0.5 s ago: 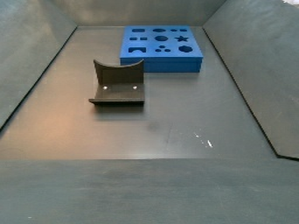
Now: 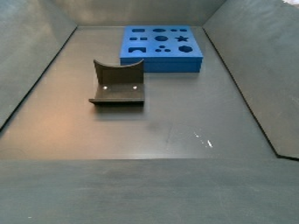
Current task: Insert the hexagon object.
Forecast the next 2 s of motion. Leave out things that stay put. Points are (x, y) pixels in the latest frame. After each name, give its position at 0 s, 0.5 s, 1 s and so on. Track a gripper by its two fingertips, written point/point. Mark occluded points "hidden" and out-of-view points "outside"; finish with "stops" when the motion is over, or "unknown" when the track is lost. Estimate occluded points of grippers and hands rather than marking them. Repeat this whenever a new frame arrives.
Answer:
green hexagonal peg: hidden (183, 6) (193, 25) (189, 30) (185, 38)
robot gripper: outside outside (184, 20)/(203, 22) (181, 24)/(199, 27) (177, 33)/(194, 36)

